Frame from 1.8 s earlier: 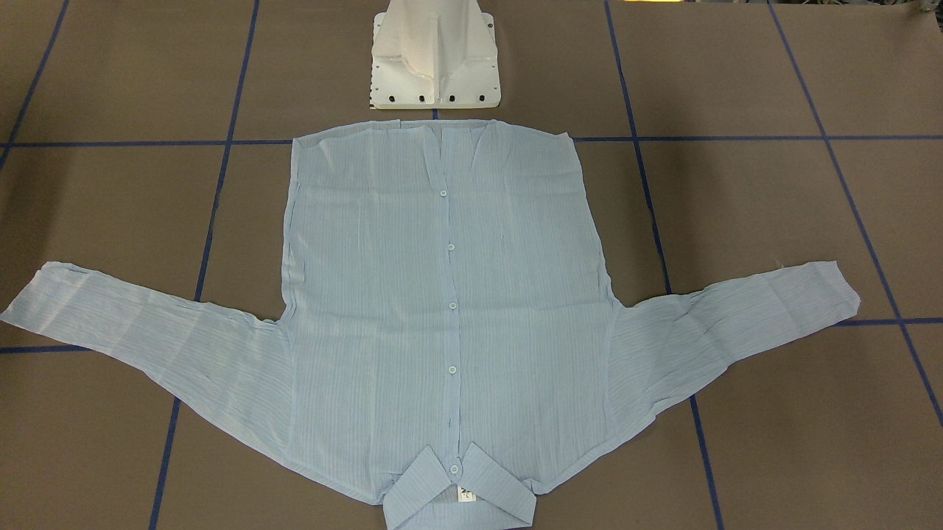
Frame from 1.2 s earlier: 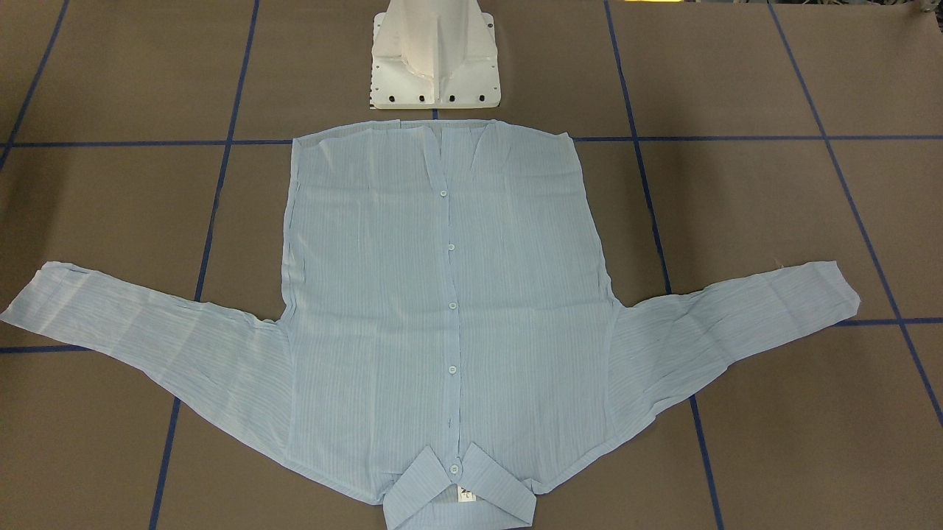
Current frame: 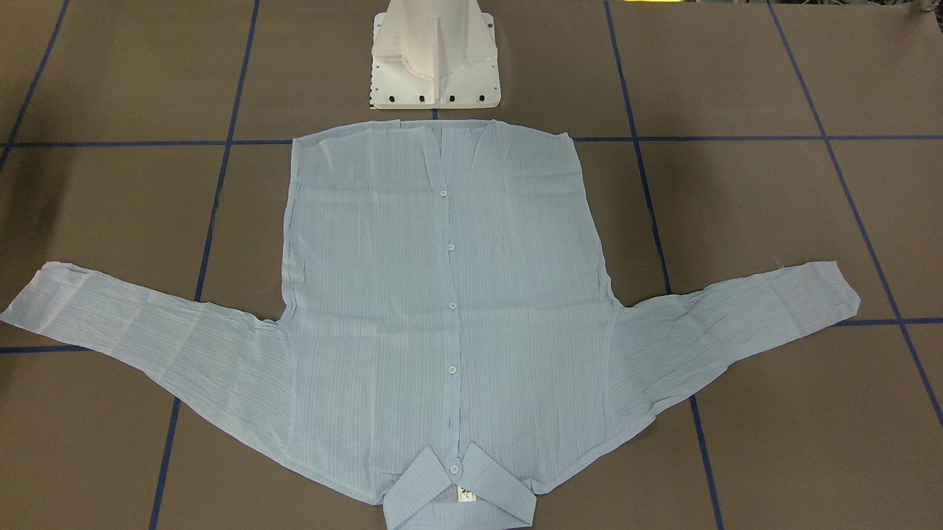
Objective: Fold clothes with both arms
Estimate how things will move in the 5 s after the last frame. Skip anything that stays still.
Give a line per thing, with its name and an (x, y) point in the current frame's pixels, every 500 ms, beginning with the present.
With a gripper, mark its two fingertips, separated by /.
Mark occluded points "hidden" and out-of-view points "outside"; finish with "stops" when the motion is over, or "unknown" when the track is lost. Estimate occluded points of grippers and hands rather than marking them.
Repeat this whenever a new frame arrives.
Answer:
robot's right gripper: outside outside outside (28, 311)/outside (23, 315)/outside (26, 315)/outside (24, 315)/outside (20, 317)/(3, 323) (11, 320)/(9, 321) (22, 320)/(22, 320) (83, 332)/(83, 332)

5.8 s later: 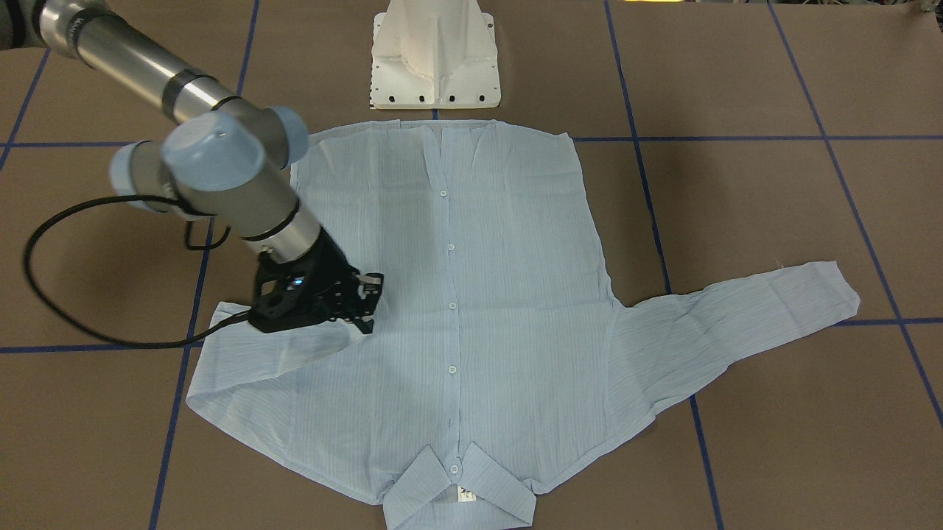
robot's left gripper: outside outside outside outside outside outside outside outside (939, 254)/(898, 262) (916, 276)/(882, 286) (878, 293)/(844, 300)
robot's right gripper: (365, 330)/(365, 330) (474, 333)/(474, 333) (533, 336)/(533, 336) (555, 339)/(555, 340) (560, 338)/(560, 339) (572, 336)/(560, 339) (593, 325)/(542, 336) (513, 322)/(455, 333) (423, 311)/(360, 321) (361, 292)/(295, 304) (356, 290)/(289, 303)

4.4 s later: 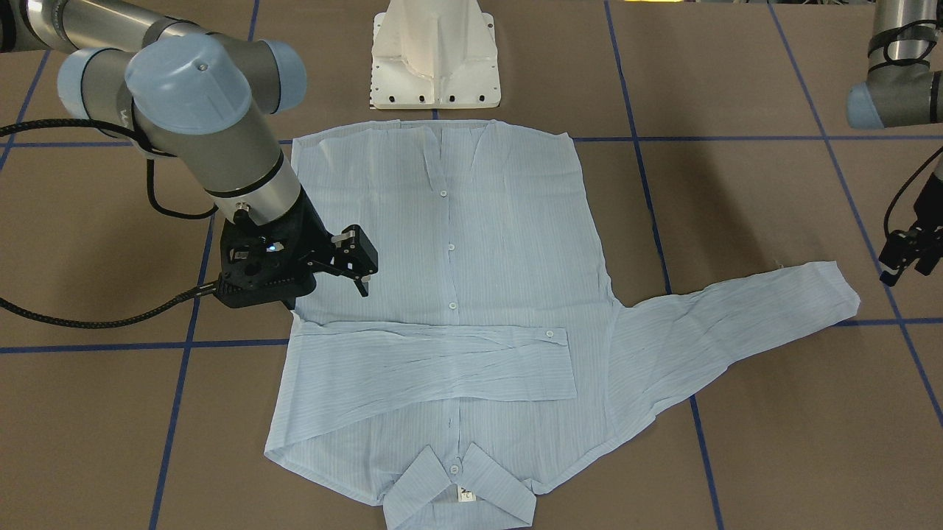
robot's left gripper: (922, 271)/(888, 282) (882, 292)/(848, 300) (872, 294)/(842, 299) (872, 293)/(846, 297) (871, 293)/(845, 298) (869, 294)/(843, 298) (865, 294)/(841, 298) (860, 294)/(840, 297) (858, 295)/(840, 298) stops

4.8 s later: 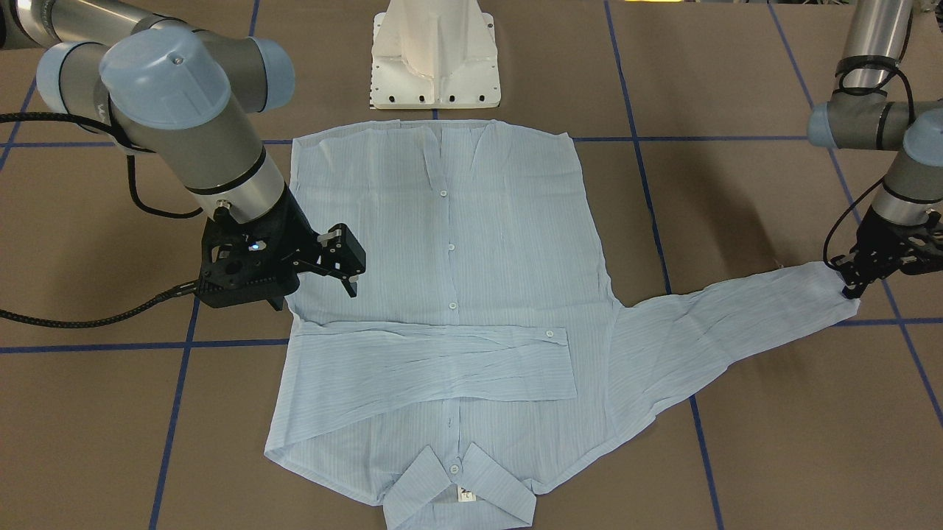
light blue button-up shirt: (485, 319) (485, 319) (485, 319) (485, 319) (485, 319) (484, 319) (483, 319) (482, 319) (468, 321) (456, 319) (452, 318)
robot's left gripper: (853, 296)/(845, 297) (851, 296)/(846, 297) (862, 293)/(838, 297) (862, 293)/(839, 297) (860, 293)/(840, 297) (855, 295)/(844, 297) (844, 295)/(844, 295) (798, 294)/(797, 294) (680, 326)/(680, 326) (503, 334)/(503, 334) (391, 313)/(391, 313)
robot's right gripper: (352, 293)/(284, 305) (351, 293)/(283, 306) (350, 293)/(283, 306) (351, 293)/(283, 306) (350, 293)/(283, 306) (350, 294)/(282, 306) (345, 293)/(278, 305) (311, 295)/(244, 304) (234, 304)/(166, 313) (142, 304)/(72, 316) (127, 303)/(57, 315)

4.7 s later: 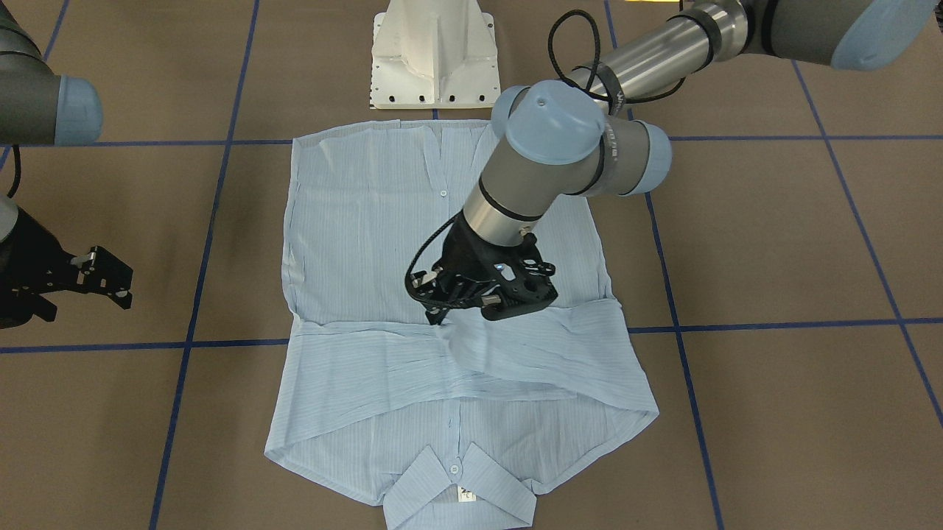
robot's left gripper: (440, 324)/(440, 324) (379, 313)/(378, 313) (370, 311)/(363, 312) (370, 301)/(325, 301) (453, 260)/(405, 258) (533, 194)/(485, 190) (552, 167)/(504, 164) stops
robot's right gripper: (128, 304)/(59, 315) (127, 304)/(57, 316) (133, 306)/(63, 318) (150, 302)/(82, 315) (226, 266)/(168, 277) (286, 205)/(236, 210) (313, 164)/(266, 167) (312, 155)/(269, 157) (315, 150)/(280, 152) (312, 149)/(288, 150) (310, 148)/(289, 149)

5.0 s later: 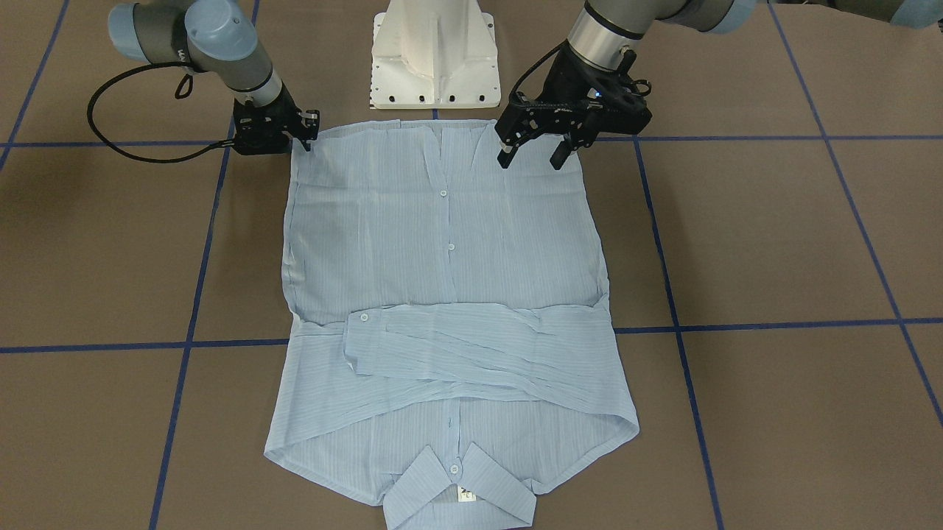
robot's left gripper: (551, 169)/(503, 167) (551, 170)/(503, 168) (550, 170)/(502, 168) (551, 171)/(503, 170) (575, 170)/(529, 171) (587, 143)/(545, 148) (585, 133)/(548, 140) (586, 139)/(553, 146) (582, 145)/(559, 150) (577, 146)/(562, 149) (568, 147)/(568, 148)
robot's right gripper: (310, 148)/(289, 149) (310, 145)/(290, 146) (308, 145)/(291, 146) (300, 145)/(300, 145) stops

